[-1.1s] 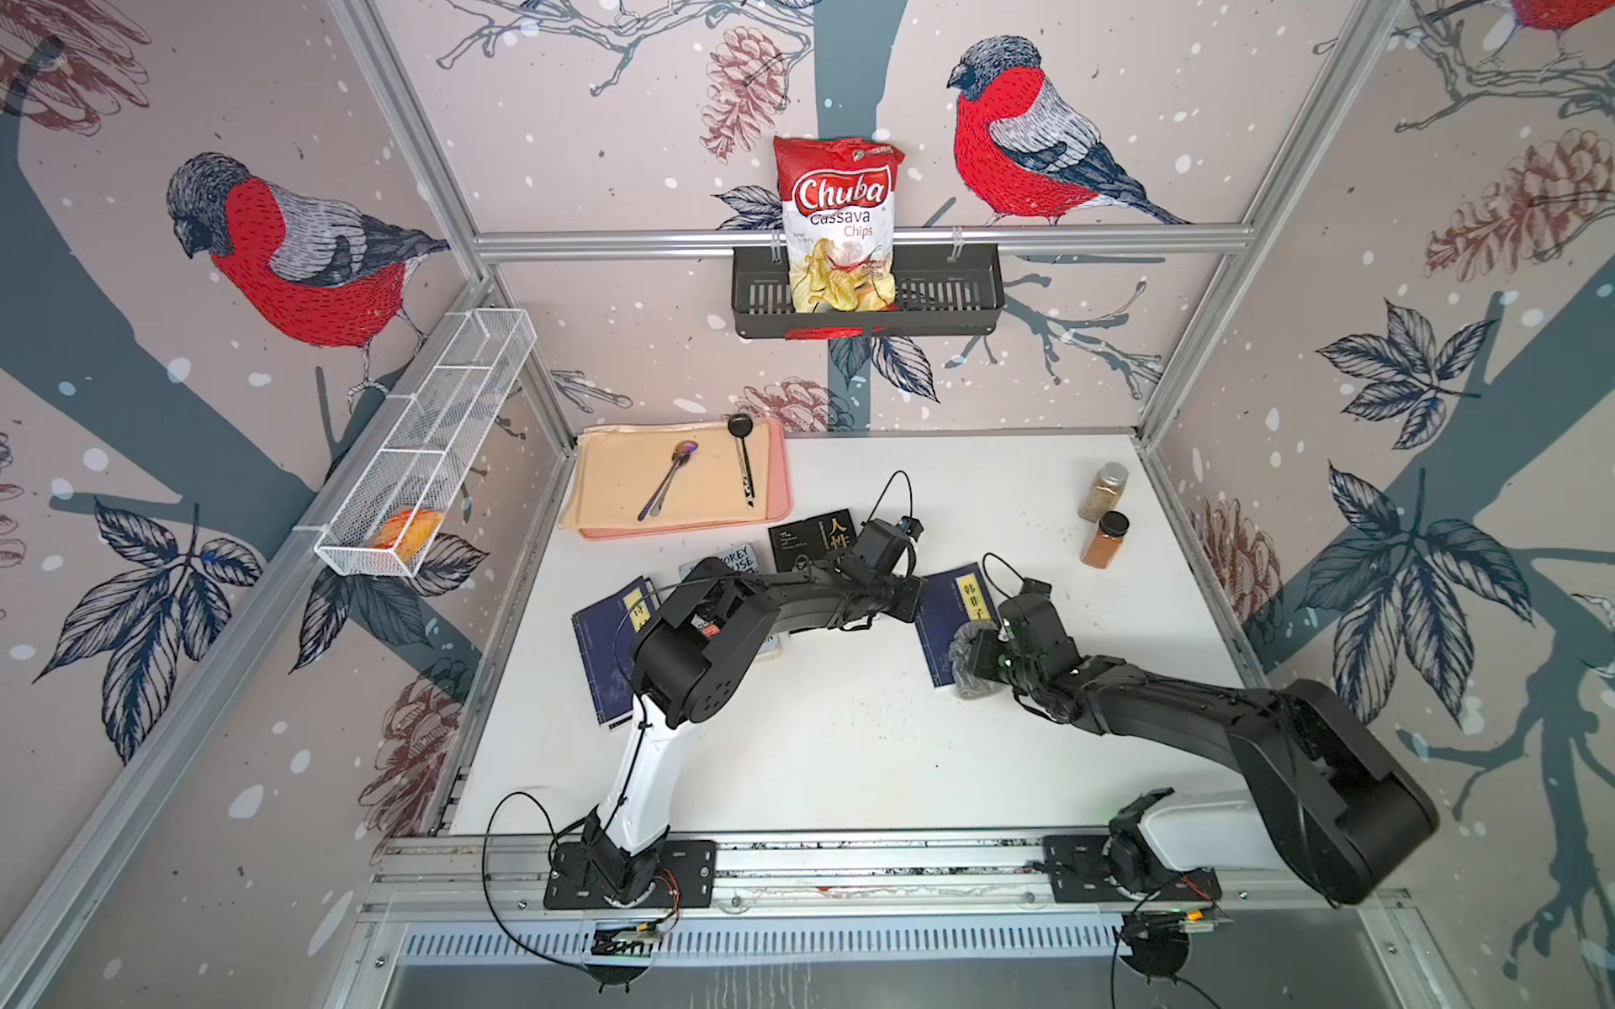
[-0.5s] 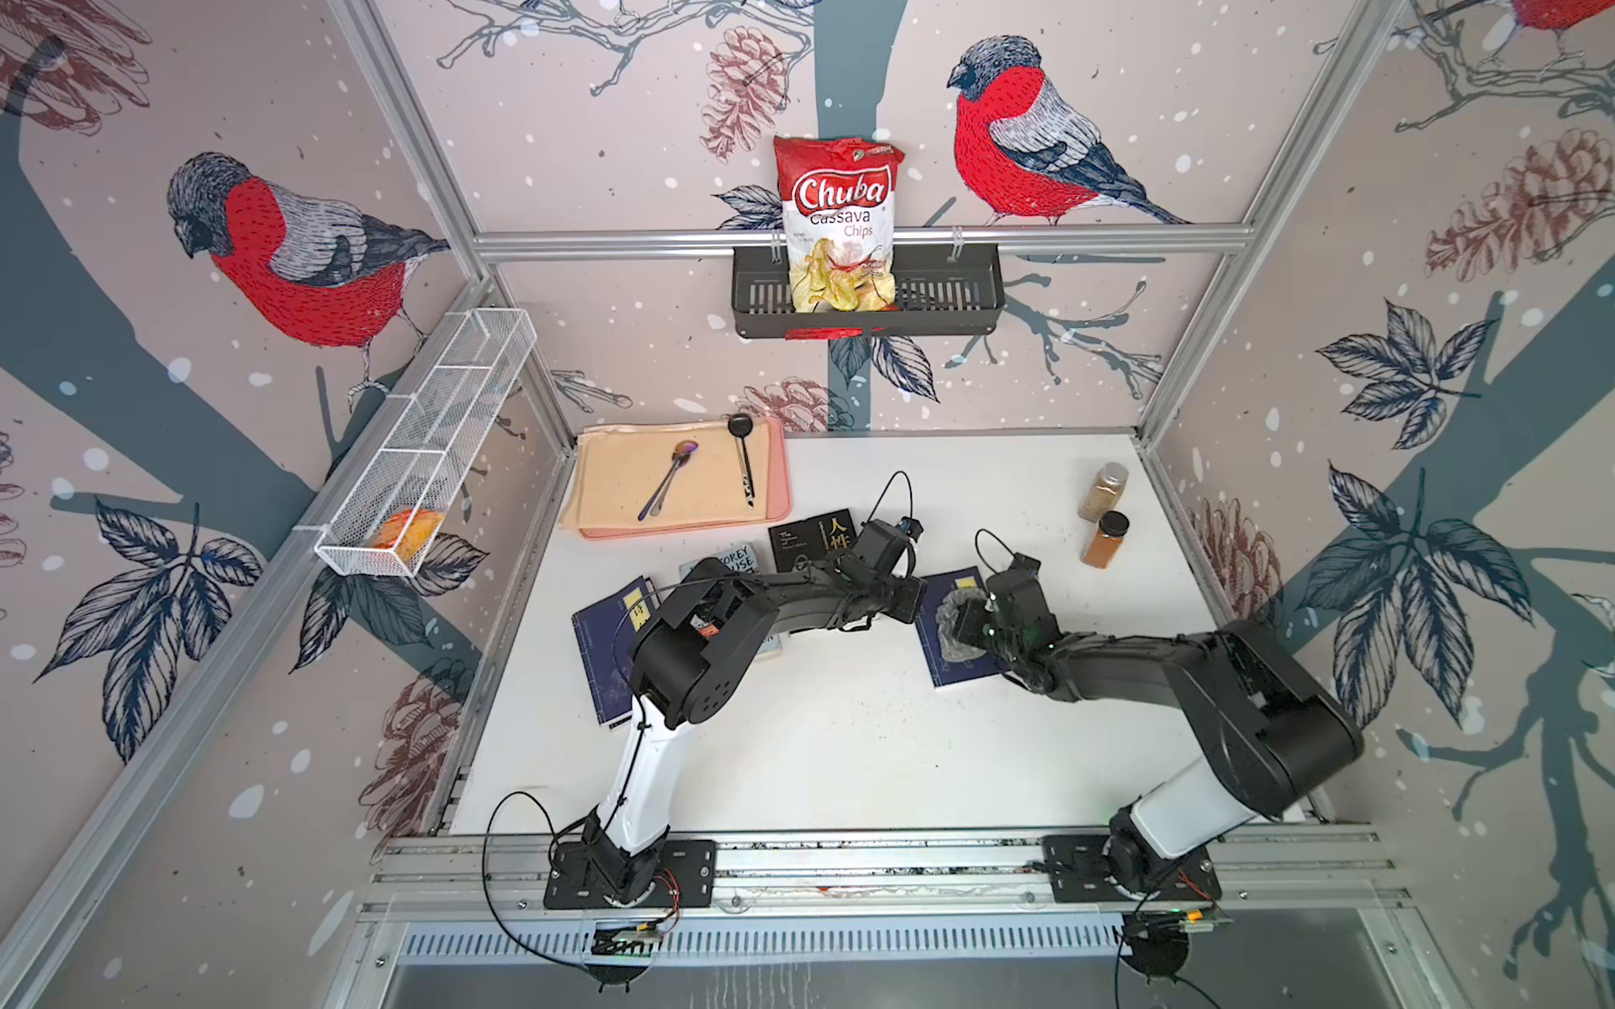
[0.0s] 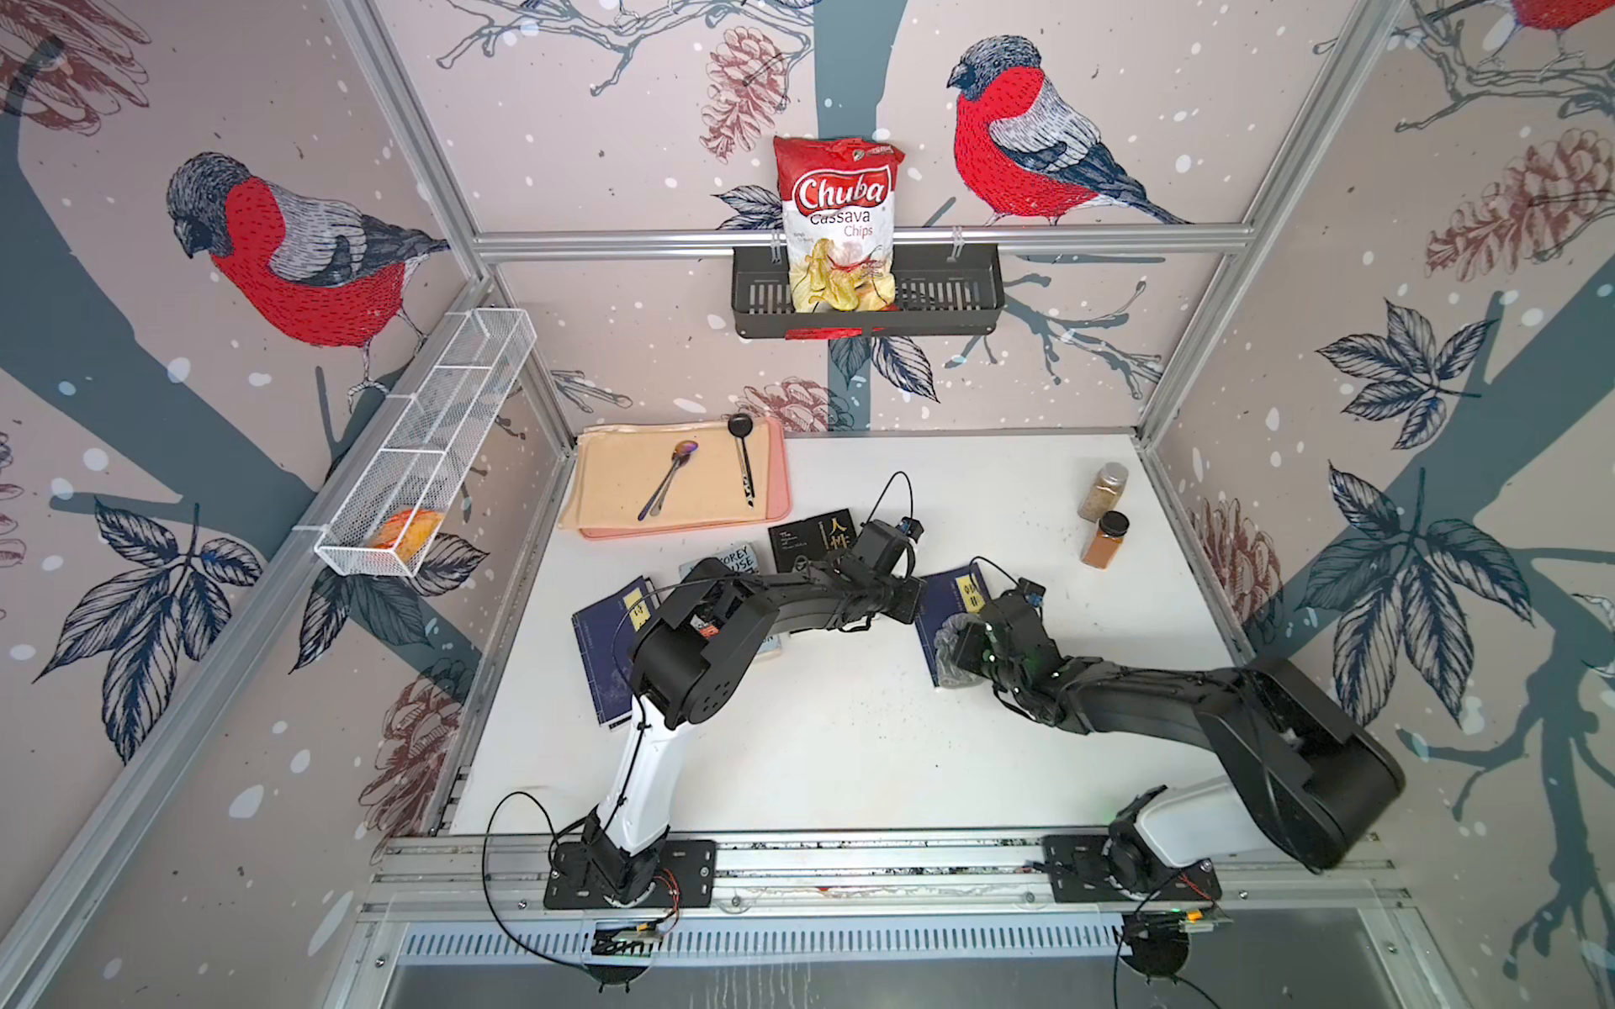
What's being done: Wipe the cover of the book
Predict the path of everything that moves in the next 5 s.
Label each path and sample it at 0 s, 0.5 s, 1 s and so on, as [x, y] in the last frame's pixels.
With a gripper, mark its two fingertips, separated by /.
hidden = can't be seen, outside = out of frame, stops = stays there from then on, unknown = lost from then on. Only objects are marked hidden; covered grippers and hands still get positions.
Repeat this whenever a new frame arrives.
grey cloth: [959, 648] [956, 636] [944, 624] [946, 656] [926, 604] [924, 580] hidden hidden hidden [1052, 623] [1052, 623]
robot's left gripper: [916, 595]/[917, 596] [918, 595]/[918, 595] [921, 591]/[921, 591] [917, 592]/[918, 592] [905, 602]/[906, 602] [902, 608]/[903, 609] [909, 607]/[910, 607] [897, 610]/[918, 619] [861, 627]/[903, 645] [764, 625]/[821, 635] [751, 634]/[809, 643]
robot's right gripper: [960, 639]/[964, 640] [956, 625]/[960, 626] [936, 600]/[939, 601] [945, 652]/[949, 653] [919, 592]/[922, 594] [910, 574]/[913, 575] [975, 570]/[979, 572] [1039, 584]/[1078, 604] [982, 643]/[1025, 651] [964, 672]/[1004, 681] [935, 633]/[971, 642]

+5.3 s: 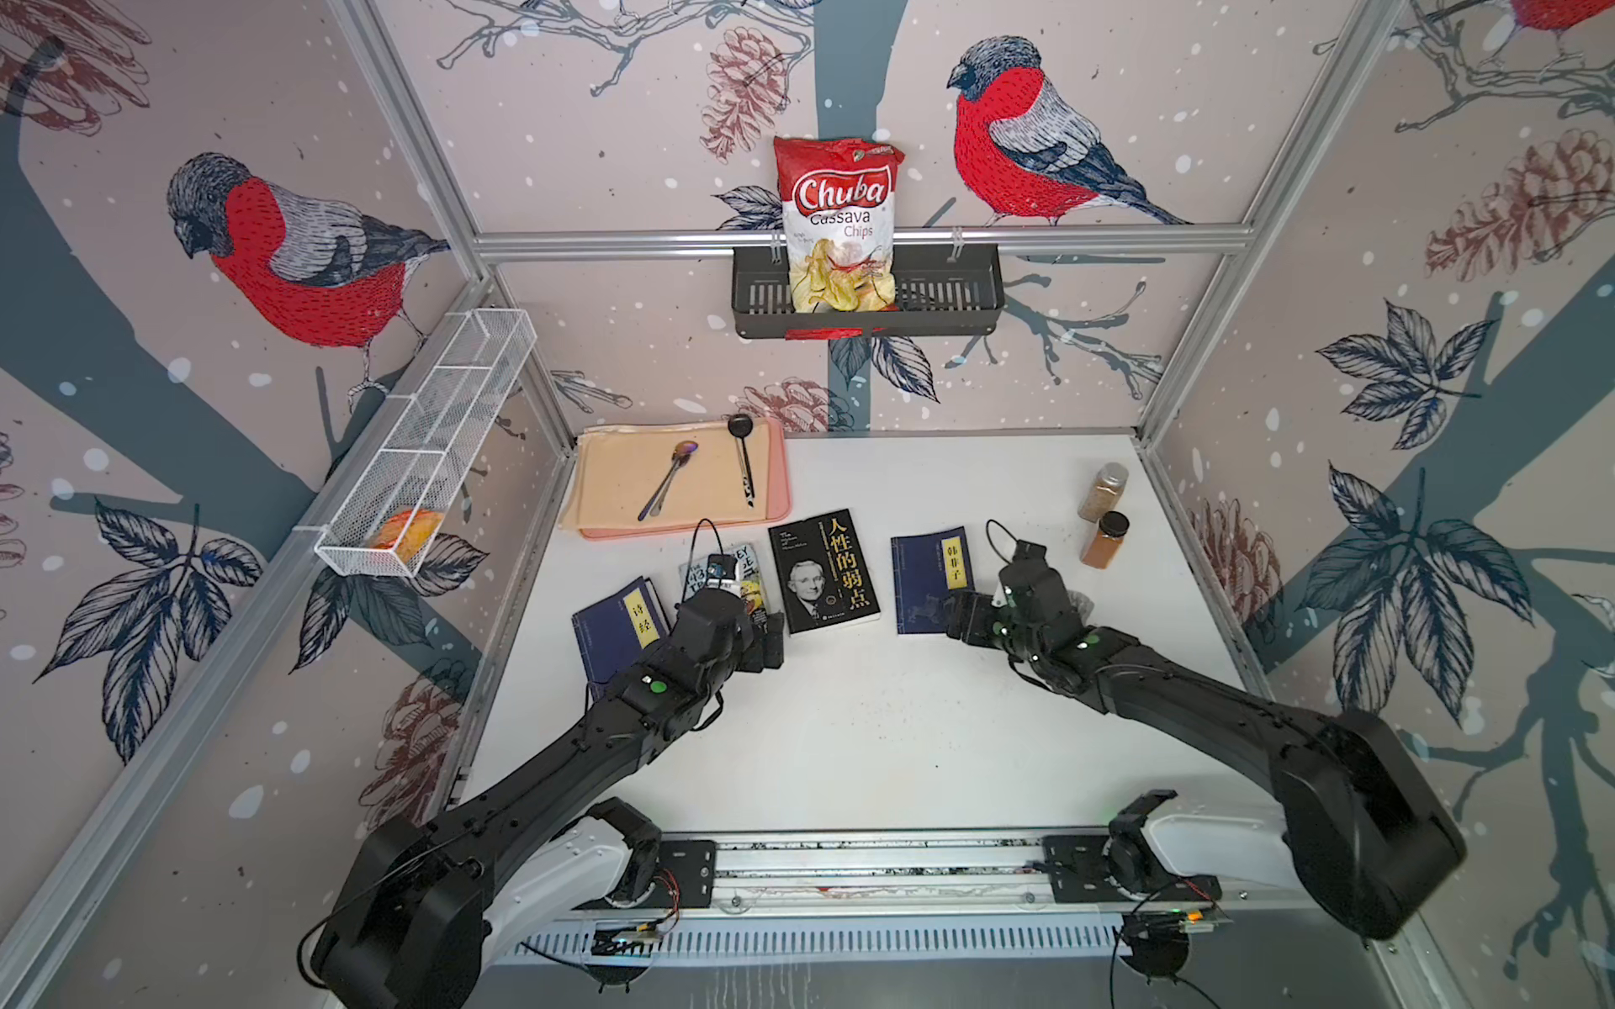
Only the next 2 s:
robot's left gripper: [719, 612]/[779, 616] [630, 578]/[692, 568] [611, 585]/[673, 573] [623, 572]/[685, 567] [624, 565]/[686, 560]
robot's right gripper: [940, 602]/[982, 609] [1040, 550]/[1100, 566] [1102, 565]/[1167, 593] [1104, 560]/[1167, 586] [1096, 554]/[1160, 578]

